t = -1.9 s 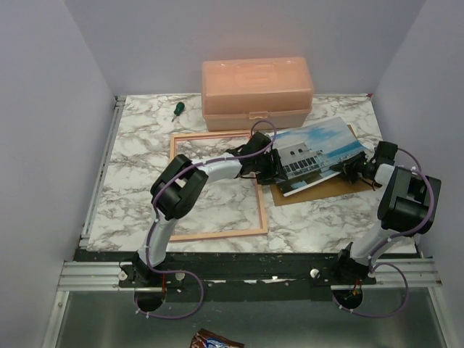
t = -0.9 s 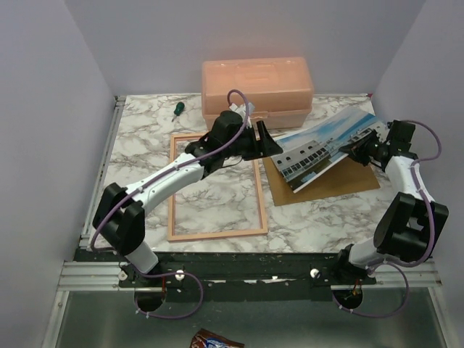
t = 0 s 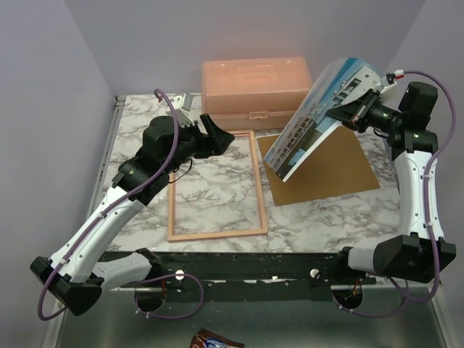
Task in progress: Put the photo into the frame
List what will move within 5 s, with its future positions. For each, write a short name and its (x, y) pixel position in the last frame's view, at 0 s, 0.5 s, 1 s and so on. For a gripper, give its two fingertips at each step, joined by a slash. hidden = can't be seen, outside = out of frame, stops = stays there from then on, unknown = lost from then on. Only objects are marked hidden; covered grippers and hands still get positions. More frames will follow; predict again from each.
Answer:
photo of a white building: (320, 117) (274, 133) (232, 161) (242, 180) (242, 185) (241, 183) (239, 182) (236, 181) (285, 125) (294, 130) (314, 115)
robot's left gripper: (214, 137)/(232, 135) (204, 142)/(223, 139) (202, 142)/(222, 139) (210, 148)/(230, 144) (213, 154)/(232, 151) (198, 153)/(217, 149) (191, 158)/(209, 153) (193, 156)/(211, 151) (196, 157)/(212, 152) stops
robot's right gripper: (328, 112)/(328, 112) (279, 124)/(279, 124) (260, 154)/(260, 154) (268, 169)/(268, 169) (271, 178)/(273, 179) (263, 171)/(281, 175) (271, 178)/(283, 185) (270, 182)/(270, 182) (300, 127)/(300, 127) (313, 134)/(314, 135) (331, 121)/(331, 121)

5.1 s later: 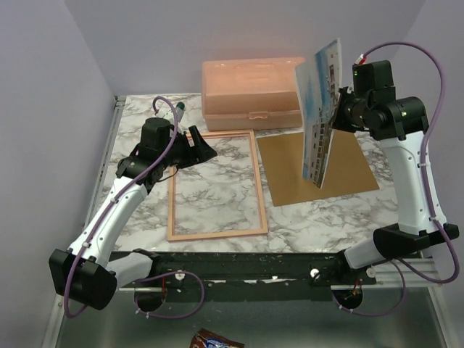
photo of a white building: (318, 112) (291, 147) (276, 167) (264, 183) (260, 189) (261, 188) (261, 187) (259, 188) (255, 192) (252, 196) (247, 196)
robot's left gripper: (199, 157)/(216, 153) (202, 159)/(218, 154) (204, 160)/(220, 155) (198, 195)/(212, 188) (208, 203)/(219, 195) (228, 210)/(237, 203) (229, 211)/(238, 204) (225, 209)/(236, 202) (226, 204)/(236, 197) (215, 194)/(225, 187) (214, 195)/(222, 190)
robot's right gripper: (332, 123)/(332, 123) (300, 145)/(300, 145) (248, 160)/(249, 160) (222, 188)/(238, 187) (246, 176)/(266, 179) (290, 163)/(309, 172) (290, 166)/(307, 176) (285, 168)/(300, 178) (284, 183)/(299, 193) (283, 197)/(296, 208) (280, 196)/(291, 208)

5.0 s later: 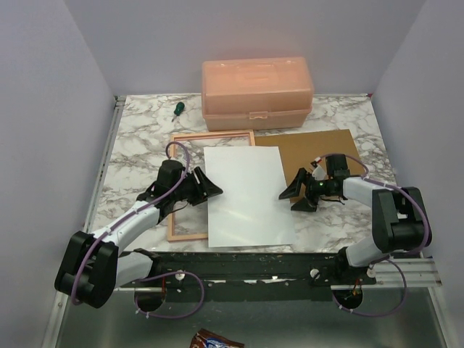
photo of a white building: (247, 196) (245, 194) (230, 184) (219, 183) (216, 184) (218, 182) (219, 178) (219, 179) (219, 180) (217, 183) (215, 183)
robot's left gripper: (214, 195)/(222, 190) (214, 195)/(214, 195) (202, 185)/(202, 185) (189, 179)/(189, 179) (187, 182)/(188, 181) (189, 177)/(190, 177) (191, 171)/(191, 171) (193, 175)/(194, 175) (187, 177)/(197, 173) (175, 181)/(190, 176) (169, 170)/(186, 165)
robot's right gripper: (280, 196)/(291, 208) (279, 195)/(290, 206) (281, 186)/(294, 196) (281, 187)/(294, 197) (281, 188)/(294, 197) (281, 188)/(294, 198) (281, 189)/(294, 198) (281, 189)/(294, 199) (277, 192)/(290, 201) (269, 197)/(283, 205) (257, 205)/(272, 212)

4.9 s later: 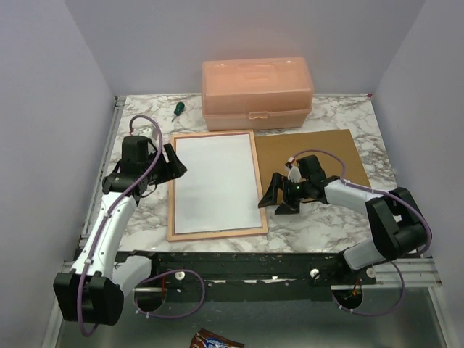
photo of a white building: (217, 183) (207, 182) (201, 182) stops
wooden picture frame: (217, 184) (207, 183) (201, 183) stops
brown backing board: (311, 166) (311, 166) (311, 166) (311, 166) (311, 166) (311, 166) (311, 166) (311, 166) (310, 165) (301, 165) (283, 167)
robot's left gripper: (168, 174)/(185, 168) (175, 162)/(191, 159) (179, 163)/(194, 160) (209, 174)/(225, 170) (242, 179)/(259, 175) (254, 179)/(273, 174) (253, 183)/(274, 177) (257, 185)/(277, 178) (262, 183)/(281, 176) (258, 177)/(279, 172) (236, 187)/(259, 184)
robot's right gripper: (259, 205)/(275, 212) (242, 208)/(255, 210) (232, 209)/(249, 208) (238, 202)/(257, 203) (282, 172)/(301, 179) (337, 155)/(356, 170) (364, 169)/(380, 187) (360, 171)/(376, 189) (355, 164)/(369, 182) (349, 165)/(363, 183) (321, 165)/(337, 179)

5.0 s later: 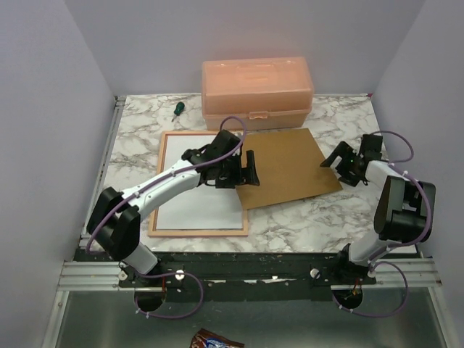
brown backing board: (283, 167) (254, 183) (254, 185) (254, 185) (254, 185) (254, 185) (253, 183) (253, 180) (253, 177) (245, 189) (238, 202)
robot's left gripper: (237, 186)/(260, 183) (220, 219)/(243, 216) (213, 215)/(238, 212) (228, 199)/(249, 196) (227, 187)/(246, 183) (224, 188)/(243, 183) (224, 188)/(242, 183) (222, 189)/(240, 184) (221, 188)/(239, 184) (219, 189)/(238, 185) (217, 190)/(236, 186)
robot's right gripper: (321, 165)/(337, 179) (299, 165)/(317, 178) (305, 163)/(323, 175) (286, 194)/(299, 207) (276, 207)/(284, 219) (269, 207)/(275, 219) (268, 200)/(271, 212) (268, 202)/(268, 204) (270, 200)/(270, 201) (270, 209)/(271, 210) (271, 220)/(272, 221)

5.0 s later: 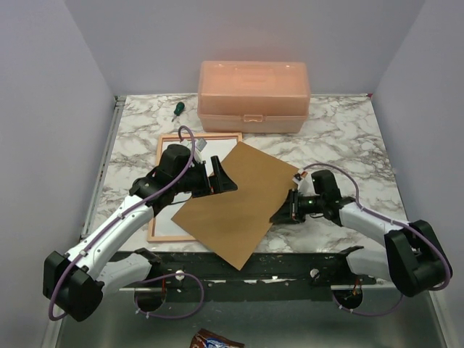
brown backing board: (238, 202) (233, 199) (234, 199) (234, 199) (234, 195) (240, 182) (257, 165) (277, 143) (285, 148) (283, 156) (286, 171)
robot's left gripper: (217, 190)/(236, 186) (215, 191)/(235, 187) (214, 192)/(234, 188) (213, 191)/(233, 188) (212, 190)/(232, 187) (211, 177)/(231, 174) (215, 152)/(236, 150) (212, 163)/(234, 160) (212, 164)/(234, 161) (213, 165)/(235, 162) (213, 169)/(235, 165)
robot's right gripper: (271, 220)/(272, 221) (267, 208)/(277, 213) (269, 214)/(278, 224) (267, 210)/(271, 218) (266, 207)/(266, 208) (270, 177)/(270, 177) (286, 159)/(286, 160) (305, 139)/(306, 139) (311, 151)/(312, 152) (308, 154)/(309, 154) (308, 171)/(309, 171)

